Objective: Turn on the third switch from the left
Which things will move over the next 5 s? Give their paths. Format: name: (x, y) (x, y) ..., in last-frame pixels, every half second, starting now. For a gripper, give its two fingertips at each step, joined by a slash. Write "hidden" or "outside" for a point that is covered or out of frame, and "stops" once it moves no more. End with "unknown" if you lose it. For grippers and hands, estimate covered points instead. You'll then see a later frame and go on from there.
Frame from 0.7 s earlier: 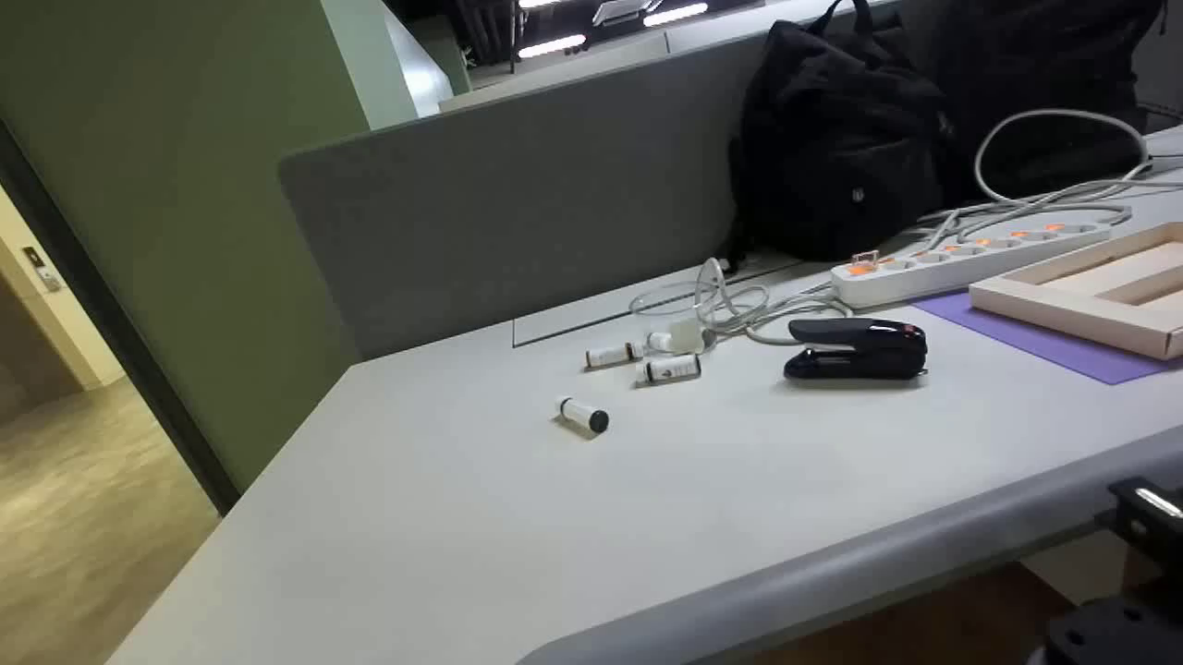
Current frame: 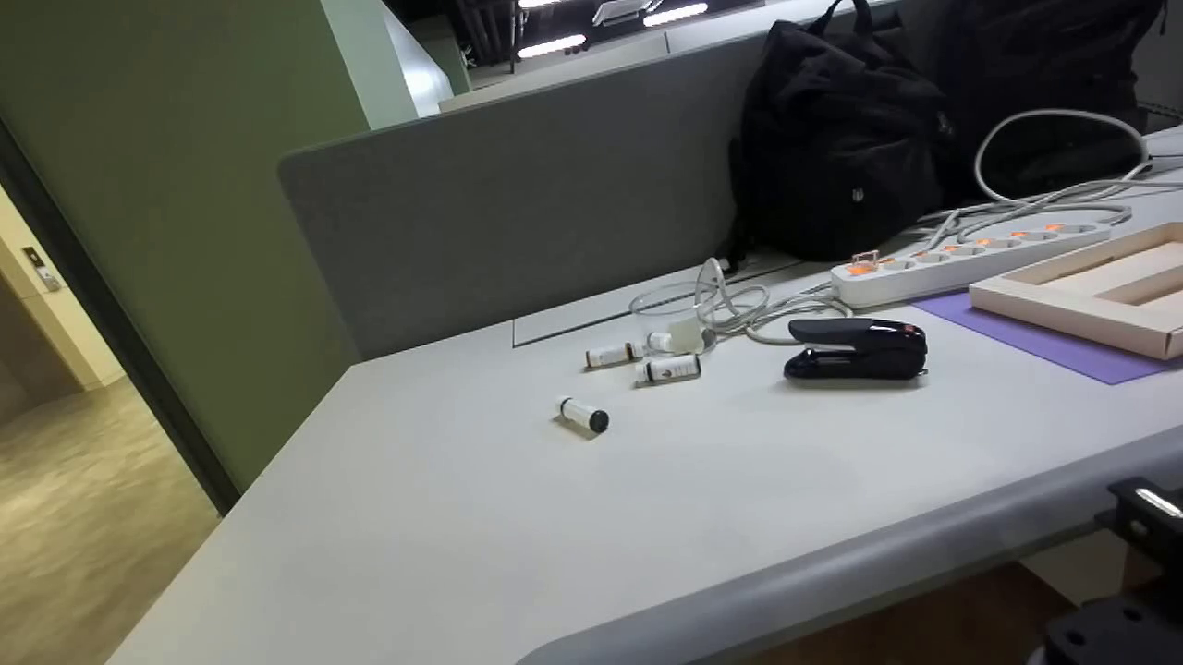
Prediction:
black robot gripper: outside outside outside (919, 111)/(928, 109) (919, 116)/(928, 115) (919, 183)/(928, 181) (916, 220)/(925, 218) (913, 248)/(921, 246) (916, 253)/(924, 251) stops

